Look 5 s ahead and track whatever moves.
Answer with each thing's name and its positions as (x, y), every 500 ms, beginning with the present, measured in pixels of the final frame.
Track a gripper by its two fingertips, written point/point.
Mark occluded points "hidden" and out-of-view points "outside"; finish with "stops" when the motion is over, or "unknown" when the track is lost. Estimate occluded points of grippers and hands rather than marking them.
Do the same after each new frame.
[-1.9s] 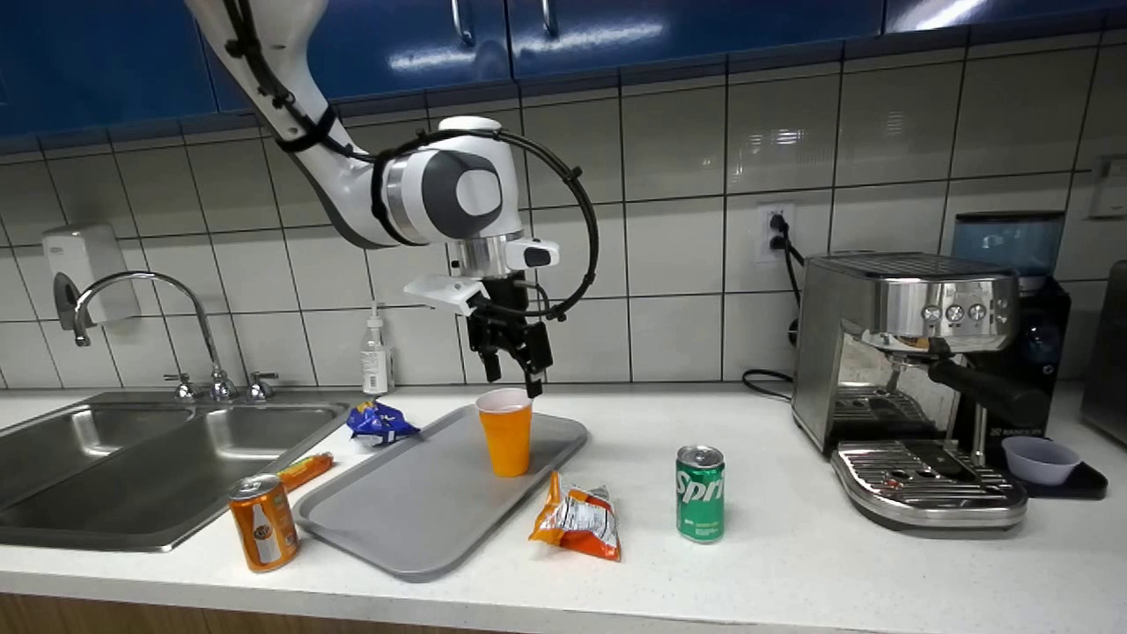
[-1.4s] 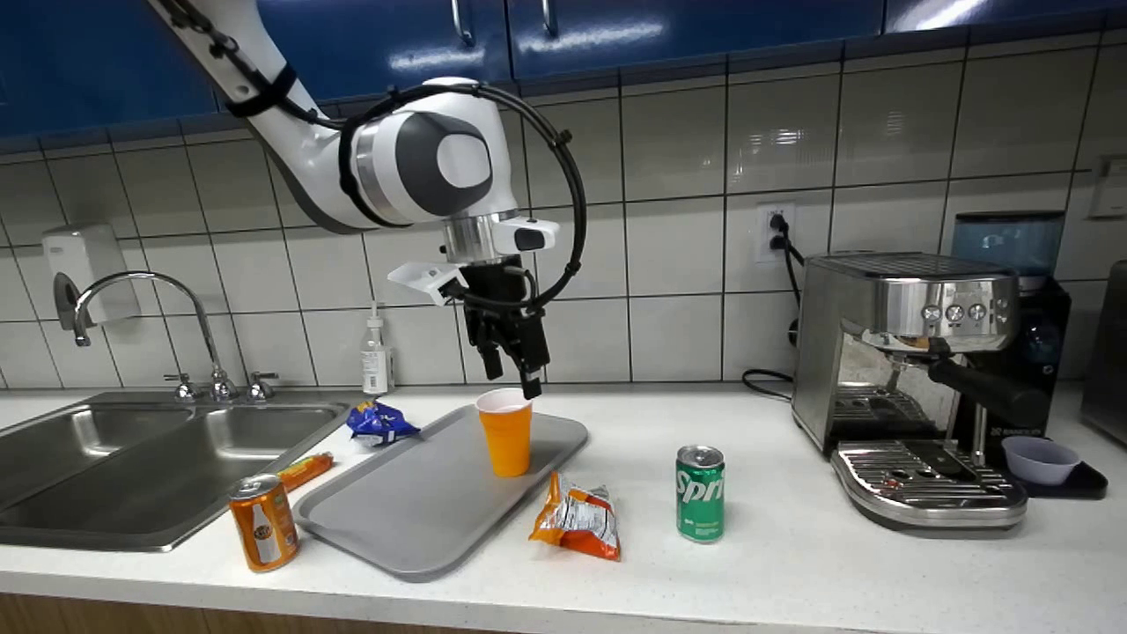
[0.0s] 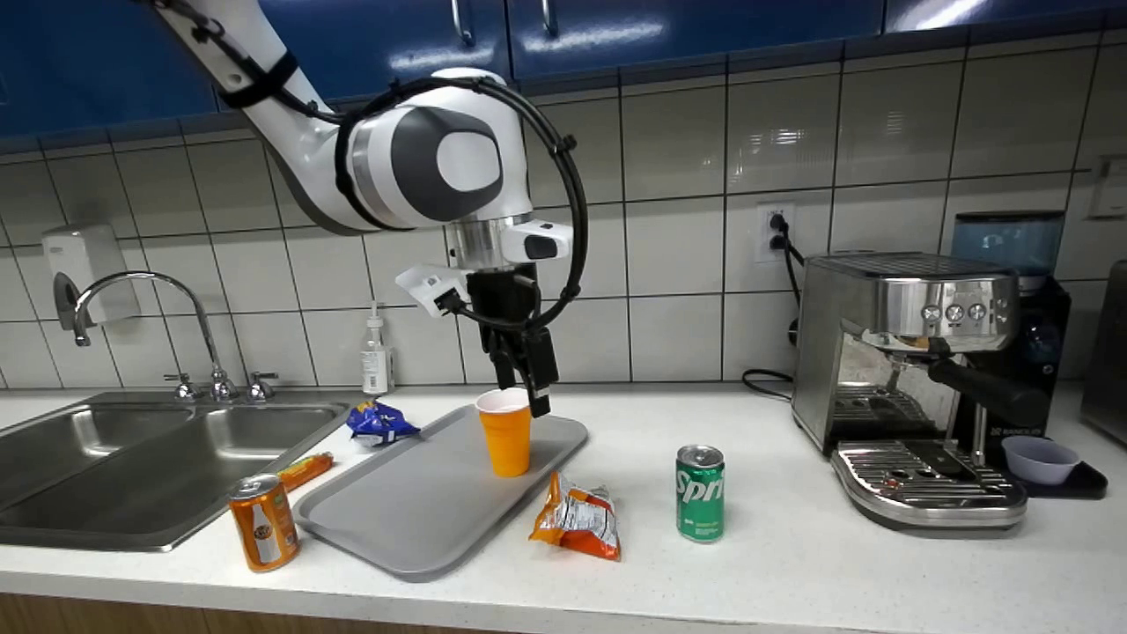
orange chip bag: (576, 519) (576, 519) (576, 519) (576, 519) (576, 519) (576, 521) (578, 523) (582, 525) (577, 517) (572, 509) (551, 498)
gripper: (543, 413)/(508, 390) (555, 434)/(521, 408) (569, 460)/(536, 430) (578, 489)/(547, 455) (592, 513)/(559, 479) (599, 524)/(564, 492) (601, 527)/(568, 498) (592, 523)/(580, 512) (586, 514)/(586, 513) (576, 501)/(576, 501) (553, 488)/(552, 488)

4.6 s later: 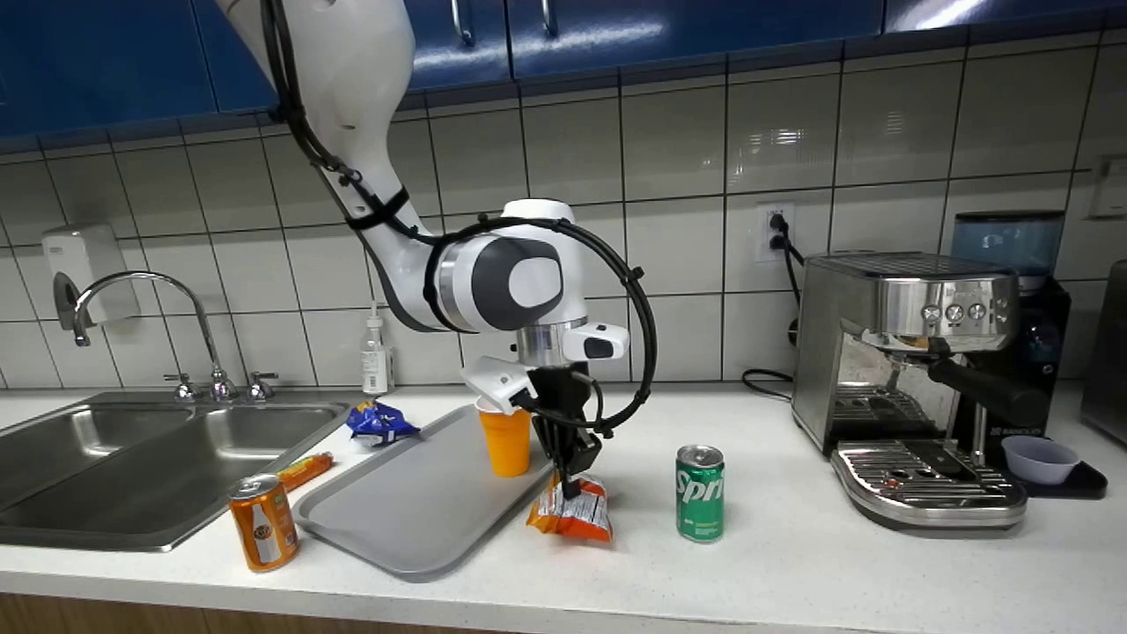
orange chip bag: (570, 507) (546, 497) (520, 489) (495, 485) (475, 489) (467, 498) stops
gripper: (573, 498)/(572, 497) (547, 487)/(547, 487) (520, 478)/(519, 478) (494, 473)/(493, 473) (474, 474)/(473, 473) (473, 477)/(458, 471) (478, 470)/(438, 457) (462, 457)/(417, 447) (434, 450)/(388, 441) (414, 448)/(366, 441) (396, 445)/(344, 438)

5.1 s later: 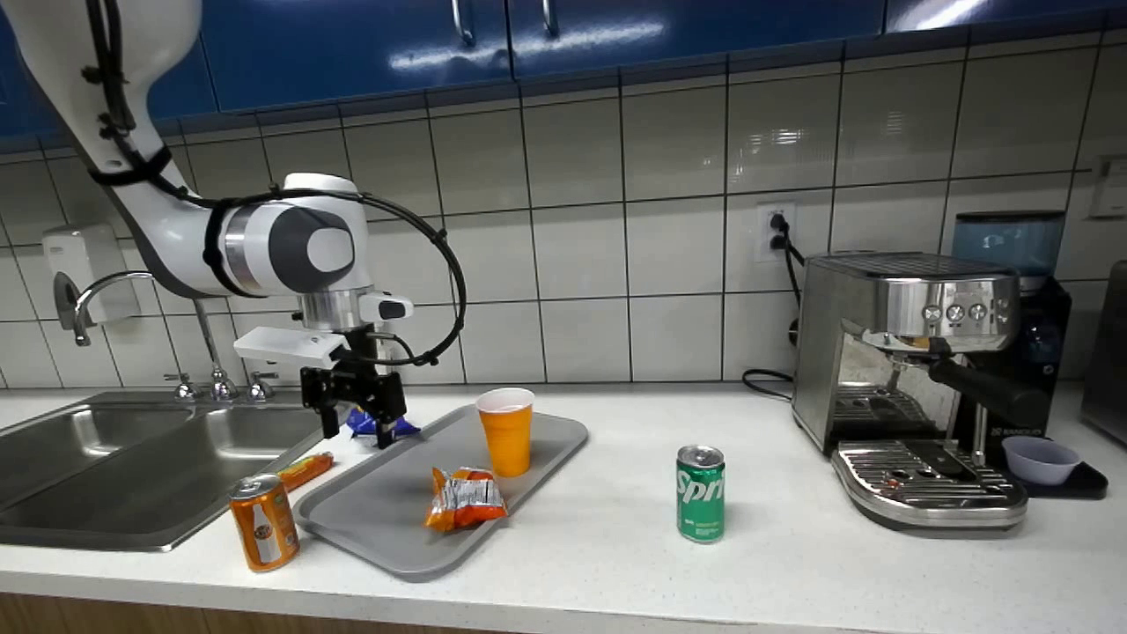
gripper: (386, 445)/(334, 438) (353, 448)/(300, 442) (340, 458)/(284, 456) (328, 468)/(269, 470) (323, 473)/(263, 477) (319, 483)/(257, 487) (309, 491)/(245, 496) (301, 493)/(235, 499) (294, 494)/(226, 501) (279, 504)/(231, 509) (278, 504)/(232, 508)

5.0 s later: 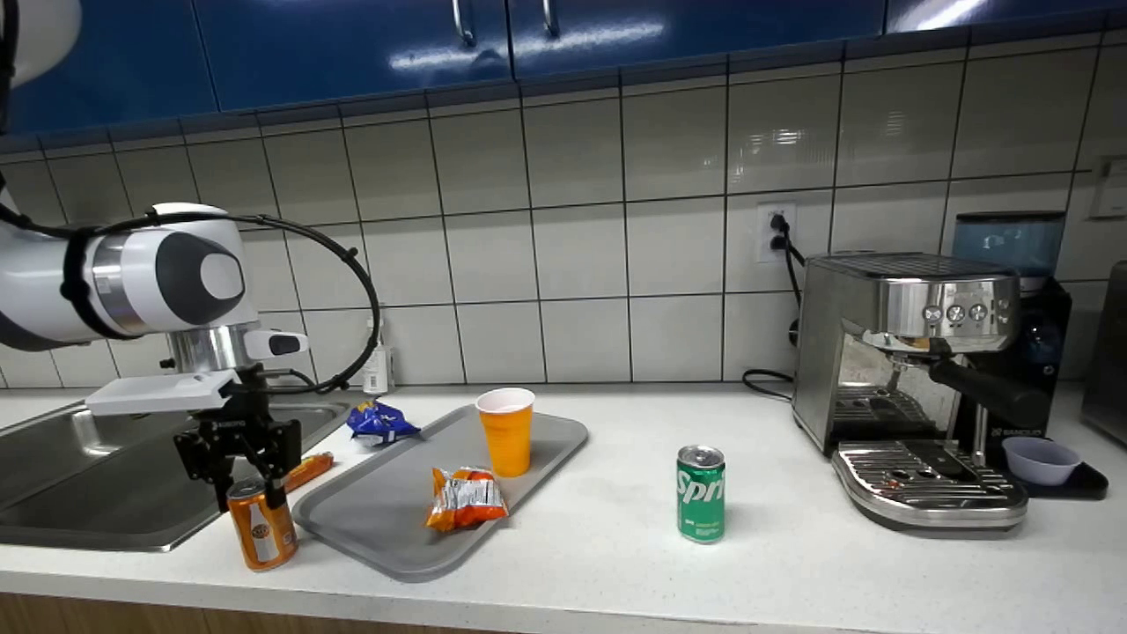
orange soda can: (261, 523) (267, 495) (282, 468) (321, 448) (358, 436) (388, 432) (410, 429) (425, 427) (434, 425) stops
gripper: (278, 504)/(232, 508) (281, 478)/(237, 481) (294, 452)/(254, 453) (330, 432)/(295, 431) (367, 424)/(336, 422) (397, 424)/(369, 420) (418, 423)/(394, 418) (428, 416)/(407, 408) (435, 418)/(415, 409) (440, 412)/(411, 399) (425, 406)/(395, 393)

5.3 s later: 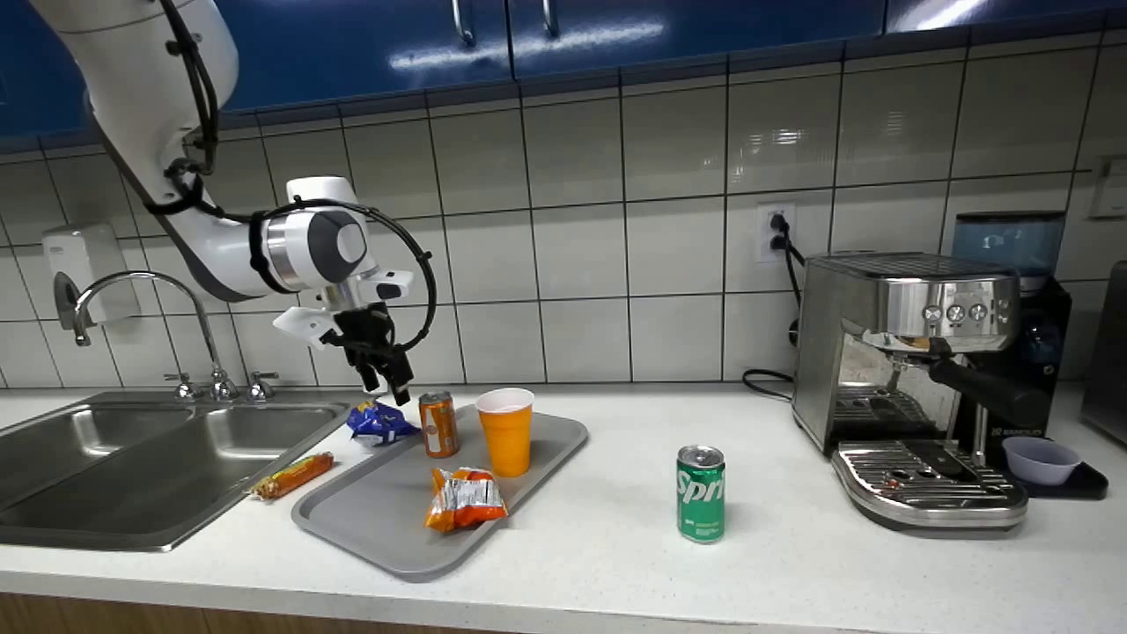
orange wrapped snack bar: (292, 475) (292, 475) (292, 475) (292, 475) (292, 475) (292, 475) (292, 475) (291, 474) (292, 468) (294, 455) (301, 445)
gripper: (405, 402)/(374, 390) (377, 402)/(349, 391) (347, 413)/(321, 400) (326, 429)/(299, 416) (318, 448)/(290, 436) (320, 456)/(289, 446) (319, 465)/(286, 456) (316, 471)/(291, 465) (312, 471)/(297, 467) (314, 452)/(299, 448) (321, 440)/(307, 435)

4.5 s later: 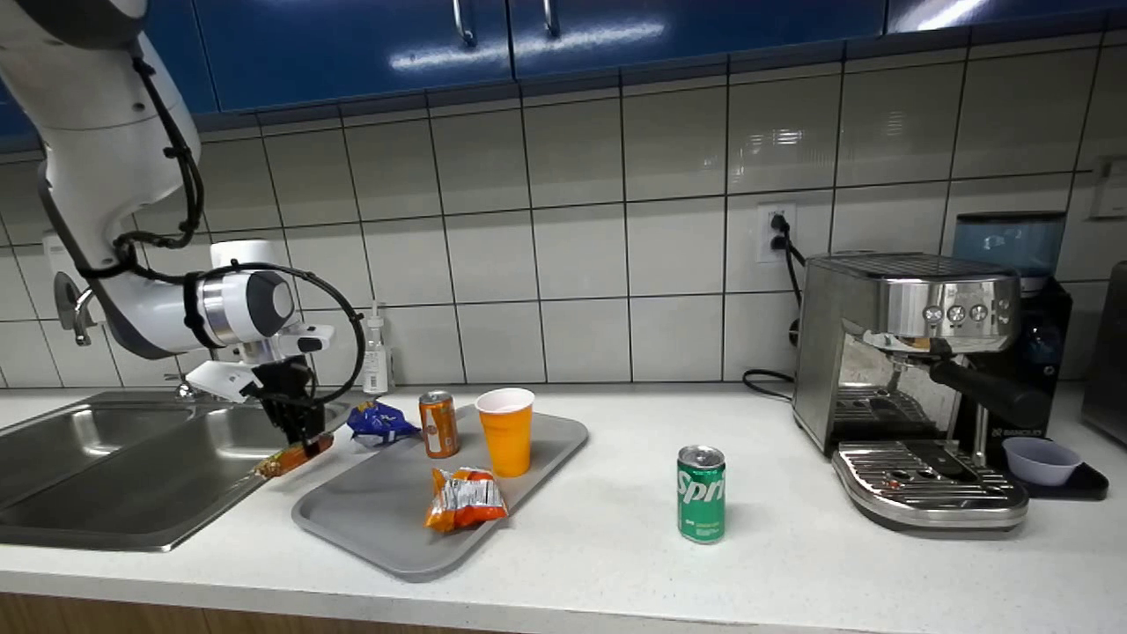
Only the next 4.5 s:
orange wrapped snack bar: (294, 456) (301, 446) (314, 445) (336, 449) (358, 456) (376, 465) (384, 478) (385, 492) stops
gripper: (314, 454)/(299, 449) (321, 440)/(306, 436) (335, 441)/(320, 437) (356, 445)/(342, 440) (382, 453)/(368, 448) (399, 462)/(386, 456) (405, 478)/(392, 471) (406, 486)/(391, 478) (410, 473)/(381, 460) (408, 452)/(373, 443)

